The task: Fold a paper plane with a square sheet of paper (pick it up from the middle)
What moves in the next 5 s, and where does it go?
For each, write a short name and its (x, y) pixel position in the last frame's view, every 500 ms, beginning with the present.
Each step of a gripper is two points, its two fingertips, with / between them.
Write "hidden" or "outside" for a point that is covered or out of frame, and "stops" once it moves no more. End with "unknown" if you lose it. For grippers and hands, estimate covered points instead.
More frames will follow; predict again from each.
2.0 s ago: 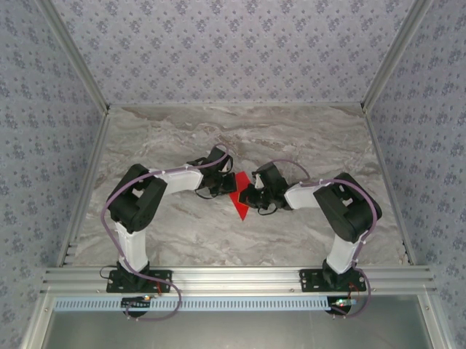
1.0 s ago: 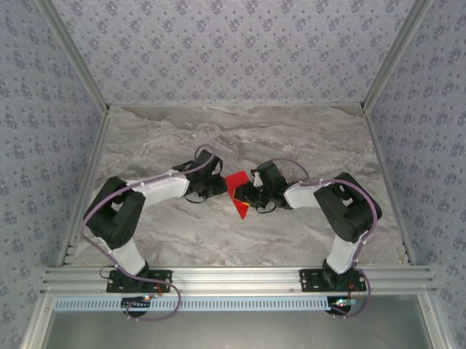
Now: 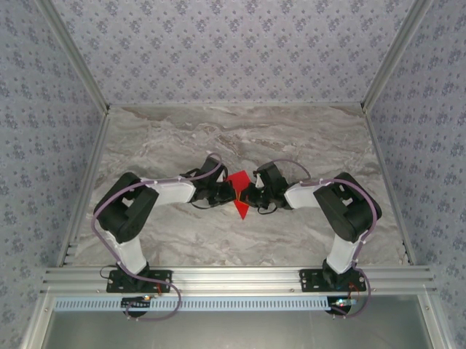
robot's right gripper: (240, 200)/(240, 200) (240, 200)/(240, 200) (240, 200)/(240, 200) (240, 200)/(240, 200) (243, 212)/(243, 212) (243, 217)/(243, 217) (248, 198)/(248, 198) (251, 197)/(251, 197) (250, 190)/(250, 190) (251, 192)/(251, 192) (256, 197)/(256, 197)

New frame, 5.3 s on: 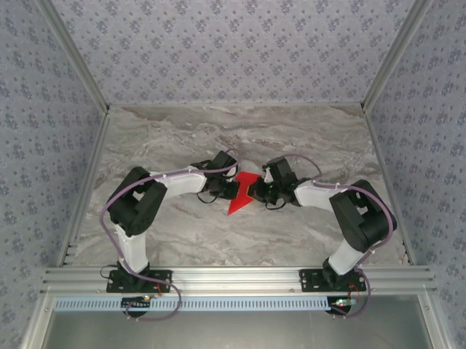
robot's left gripper: (234, 195)/(234, 195) (232, 193)/(235, 193) (234, 206)/(234, 206) (233, 209)/(233, 208) (232, 209)/(233, 208) (232, 209)/(232, 209) (231, 208)/(231, 208) (231, 208)/(231, 208) (235, 206)/(236, 206) (234, 209)/(234, 208) (222, 219)/(222, 219)
robot's right gripper: (248, 194)/(248, 194) (245, 199)/(245, 199) (245, 199)/(245, 199) (245, 199)/(245, 199) (239, 200)/(239, 200) (244, 199)/(244, 199) (253, 190)/(253, 190) (242, 200)/(242, 200) stops

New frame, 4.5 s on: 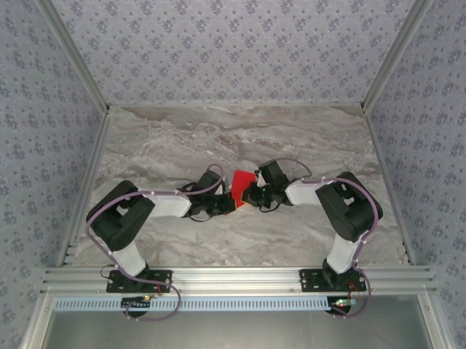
red folded paper: (242, 189) (242, 189) (245, 188) (245, 188) (245, 188) (245, 188) (244, 193) (246, 193) (248, 193) stops
robot's left gripper: (234, 209)/(234, 209) (222, 219)/(222, 219) (233, 200)/(234, 200) (231, 198)/(232, 198) (230, 198)/(231, 198) (225, 197)/(232, 196) (218, 198)/(237, 200) (229, 200)/(244, 209) (233, 198)/(243, 207) (237, 199)/(239, 201) (238, 203)/(239, 204)
robot's right gripper: (242, 200)/(242, 200) (243, 200)/(243, 200) (248, 190)/(251, 191) (254, 189)/(261, 193) (246, 191)/(252, 195) (249, 194)/(249, 194) (247, 199)/(247, 199) (247, 192)/(247, 192) (249, 194)/(249, 194) (248, 191)/(250, 194) (253, 184)/(261, 193)

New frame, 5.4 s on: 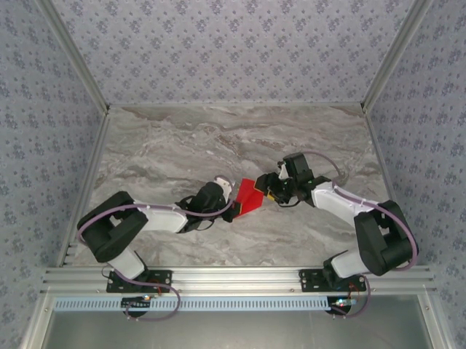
robot's left gripper: (240, 206)/(240, 206) (240, 208)/(240, 208) (240, 208)/(240, 208) (229, 210)/(236, 207) (234, 205)/(239, 203) (239, 207)/(241, 206) (237, 208)/(238, 207) stops
robot's right gripper: (255, 187)/(264, 194) (249, 197)/(257, 201) (245, 197)/(252, 201) stops

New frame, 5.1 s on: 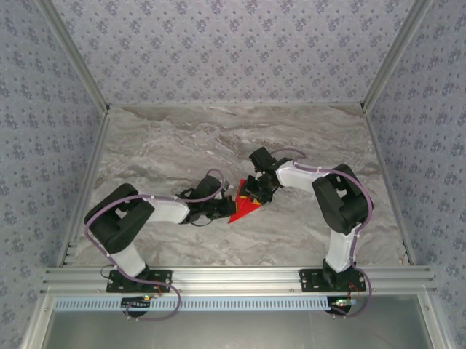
robot's right gripper: (244, 200)/(253, 204) (242, 197)/(252, 201) (248, 192)/(248, 192) (241, 201)/(241, 201) (243, 199)/(243, 199) (256, 185)/(256, 185) (241, 194)/(241, 194) (248, 194)/(248, 194) (270, 173)/(270, 173) (241, 192)/(241, 192) (242, 196)/(242, 196)

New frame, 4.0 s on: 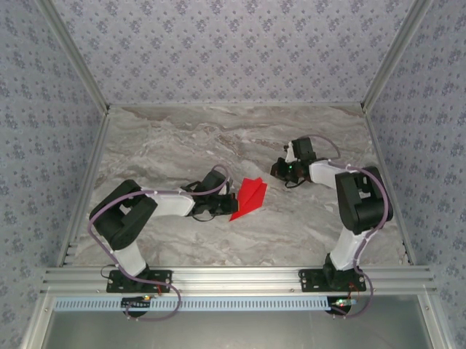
robot's left gripper: (236, 209)/(236, 209) (236, 209)/(237, 209) (237, 208)/(237, 208) (242, 206)/(243, 206) (238, 212)/(239, 212) (237, 214)/(238, 214) (234, 216)/(234, 216) (227, 220)/(227, 220) (235, 209)/(235, 209) (233, 214)/(233, 214) (233, 214)/(233, 214)
robot's right gripper: (271, 173)/(271, 173) (241, 191)/(241, 191) (242, 196)/(242, 196) (242, 196)/(242, 196) (242, 196)/(242, 196) (242, 196)/(242, 196) (242, 197)/(242, 197) (242, 197)/(242, 197) (242, 197)/(242, 197) (243, 196)/(243, 196) (239, 209)/(239, 209)

